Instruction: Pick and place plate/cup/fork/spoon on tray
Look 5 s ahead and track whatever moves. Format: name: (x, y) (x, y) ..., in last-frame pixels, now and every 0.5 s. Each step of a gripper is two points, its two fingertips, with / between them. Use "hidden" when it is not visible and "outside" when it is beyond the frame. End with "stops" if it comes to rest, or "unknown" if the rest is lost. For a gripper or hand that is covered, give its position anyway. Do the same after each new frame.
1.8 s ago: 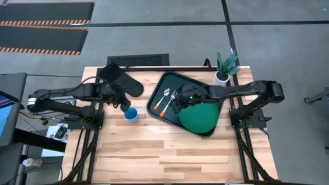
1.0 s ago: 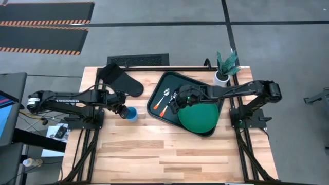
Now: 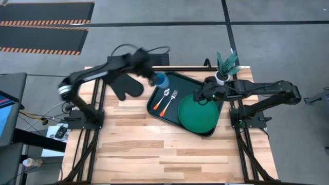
blue plastic cup: (161, 81) (176, 77) (172, 78) (171, 78) (171, 78) (171, 78) (171, 79) (186, 80) (210, 89) (217, 92) (218, 93)
robot's left gripper: (157, 74)/(157, 74) (174, 71)/(174, 71) (171, 71)/(171, 71) (169, 71)/(170, 72) (163, 68)/(167, 72) (154, 57)/(158, 61) (147, 50)/(152, 55) (146, 53)/(151, 58) (149, 55)/(153, 60) stops
robot's right gripper: (194, 93)/(198, 93) (194, 96)/(198, 96) (193, 97)/(198, 97) (191, 93)/(196, 93) (186, 76)/(192, 76) (173, 76)/(178, 76) (174, 76)/(176, 76) (189, 76)/(189, 76) (216, 86)/(217, 86) (224, 92)/(224, 92) (224, 93)/(226, 94)

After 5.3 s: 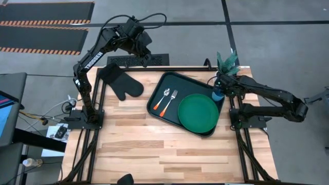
robot's left gripper: (151, 53)/(154, 58) (137, 43)/(140, 51) (125, 61)/(126, 68) (121, 85)/(122, 90) (126, 91)/(127, 95) (126, 95)/(125, 100) (127, 96)/(128, 102) stops
robot's right gripper: (222, 92)/(226, 94) (218, 80)/(223, 80) (220, 78)/(220, 74) (212, 94)/(211, 90) (207, 96)/(208, 93) (206, 101)/(206, 97) (205, 102)/(206, 97) (204, 105)/(205, 100) stops

